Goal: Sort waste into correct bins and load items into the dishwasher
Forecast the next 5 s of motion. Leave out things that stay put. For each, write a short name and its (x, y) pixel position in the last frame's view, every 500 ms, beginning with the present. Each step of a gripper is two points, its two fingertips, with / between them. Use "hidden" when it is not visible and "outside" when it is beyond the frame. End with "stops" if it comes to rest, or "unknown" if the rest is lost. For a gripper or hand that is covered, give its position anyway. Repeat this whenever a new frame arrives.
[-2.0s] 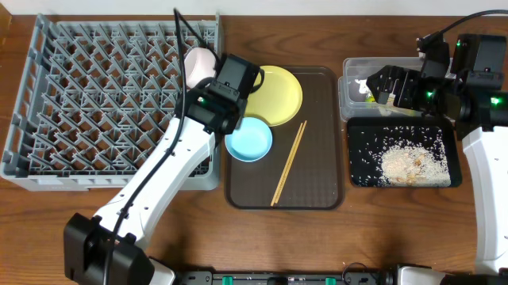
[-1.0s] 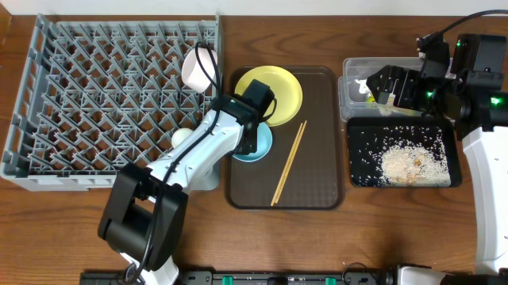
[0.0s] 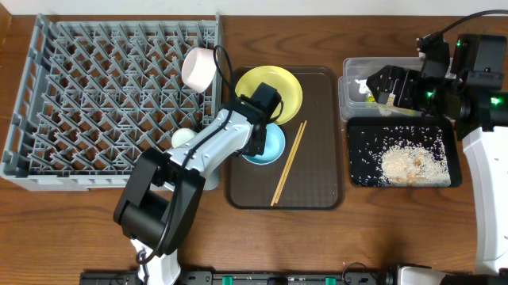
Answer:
light blue bowl: (263, 142) (262, 145) (261, 147) (224, 117) (181, 98) (159, 98) (175, 101) (185, 107) (189, 109) stops
robot's left gripper: (238, 145)/(246, 146) (241, 147)/(246, 148) (238, 142)/(239, 142) (169, 79)/(170, 79) (138, 77)/(139, 77) (146, 93)/(147, 94) (164, 103)/(164, 103) (165, 105)/(176, 106) (187, 101)/(211, 105) (226, 97)/(252, 105) (255, 111)/(276, 112)

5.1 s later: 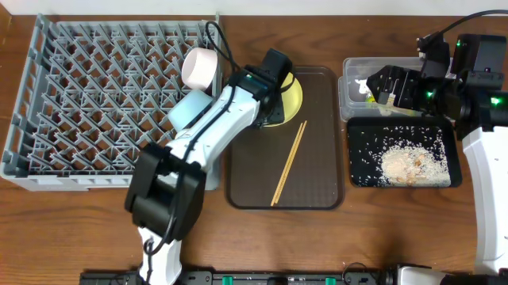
yellow plate: (269, 96) (268, 98) (268, 100) (272, 104) (285, 113) (286, 114) (286, 114) (290, 113) (284, 95) (275, 76) (227, 46)
robot's left gripper: (256, 116)/(274, 114) (260, 119)/(275, 114) (259, 124)/(273, 118) (279, 120)/(291, 118) (298, 125)/(310, 125) (244, 111)/(254, 108) (244, 114)/(256, 111) (256, 116)/(267, 113) (263, 112)/(264, 112) (250, 67)/(252, 67) (182, 37)/(183, 37)

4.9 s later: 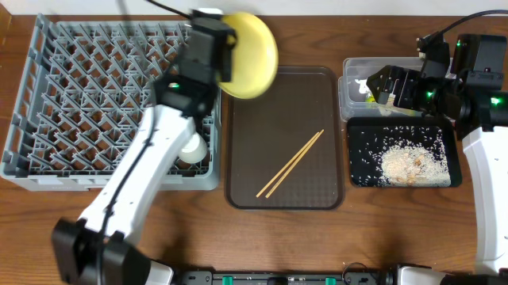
yellow plate: (245, 55) (168, 31) (138, 38) (145, 48) (152, 58) (154, 67) stops
robot's left gripper: (203, 45)/(205, 46) (105, 20)/(107, 20) (83, 25)/(85, 26) (96, 31)/(97, 31) (115, 34)/(116, 34) (115, 42)/(133, 48) (172, 41)/(198, 48) (272, 139)/(288, 151) (272, 145)/(288, 157) (275, 150)/(289, 165) (268, 155)/(283, 172)

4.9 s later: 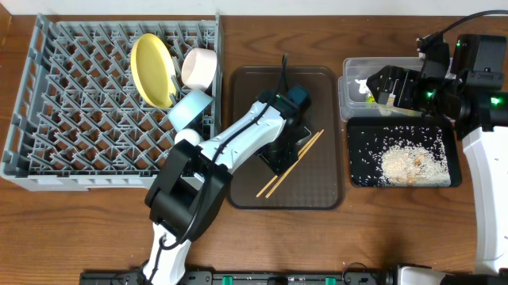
wooden chopstick: (288, 165) (288, 165) (280, 157) (277, 154) (275, 150) (275, 150) (274, 150) (274, 150) stops
wooden chopstick: (294, 164) (294, 164) (294, 156) (296, 144) (297, 135) stops
robot's left gripper: (268, 155)/(282, 172) (271, 162)/(284, 180) (272, 147)/(285, 165) (279, 129)/(293, 147) (282, 126)/(301, 138) (284, 124)/(299, 139) (273, 119)/(286, 134) (277, 122)/(290, 137) (277, 119)/(291, 134) (280, 127)/(286, 133) (280, 135)/(285, 140)

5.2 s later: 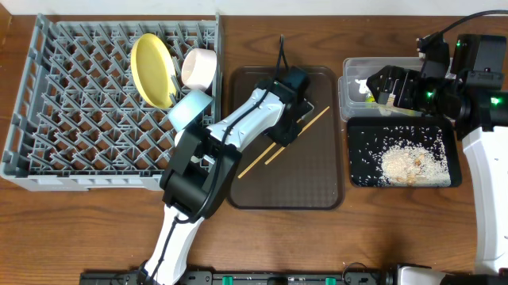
wooden chopstick: (271, 147) (242, 116) (180, 95) (153, 115) (162, 128) hidden (162, 128) (162, 128) (162, 128) (162, 128) hidden
wooden chopstick: (297, 135) (297, 135) (297, 135) (297, 135) (297, 135) (297, 135) (297, 135) (297, 135) (298, 136) (290, 129) (248, 100)
robot's left gripper: (282, 136)/(283, 137) (272, 86)/(273, 87) (161, 55)/(163, 56) (157, 89)/(165, 91) (158, 66)/(174, 69) (258, 98)/(271, 105) (299, 135)/(308, 145) (296, 125)/(306, 135) (294, 129)/(303, 139) (293, 142)/(294, 143) (267, 90)/(268, 90)

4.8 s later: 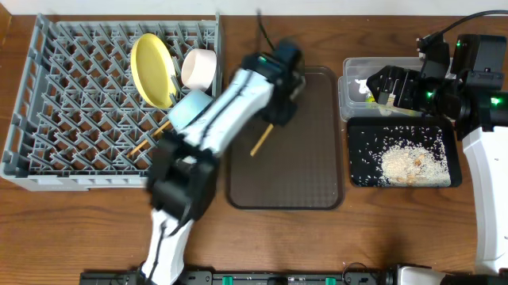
wooden chopstick: (278, 116) (207, 86) (160, 98) (168, 110) (166, 116) stops
robot's left gripper: (279, 121)/(280, 122) (201, 76)/(203, 76) (154, 94)/(167, 97) (152, 100)/(167, 102) (123, 81)/(159, 87) (125, 85)/(170, 93) stops
robot's right gripper: (369, 81)/(405, 88) (369, 81)/(405, 88) (369, 81)/(405, 88) (369, 81)/(405, 88) (369, 81)/(405, 88) (369, 81)/(405, 88) (372, 83)/(412, 86) (371, 128)/(416, 121) (364, 162)/(407, 155) stops

